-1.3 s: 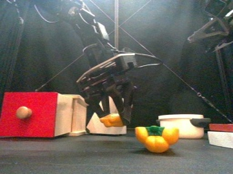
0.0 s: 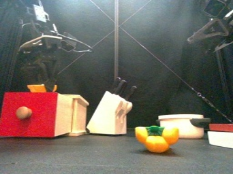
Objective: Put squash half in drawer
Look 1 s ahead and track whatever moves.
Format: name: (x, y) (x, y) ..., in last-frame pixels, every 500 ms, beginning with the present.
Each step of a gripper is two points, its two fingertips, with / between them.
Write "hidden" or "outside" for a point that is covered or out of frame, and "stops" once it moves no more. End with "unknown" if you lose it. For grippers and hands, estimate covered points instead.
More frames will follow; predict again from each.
left gripper: (50, 92)/(37, 90) (44, 101)/(32, 99) (45, 101)/(32, 100)

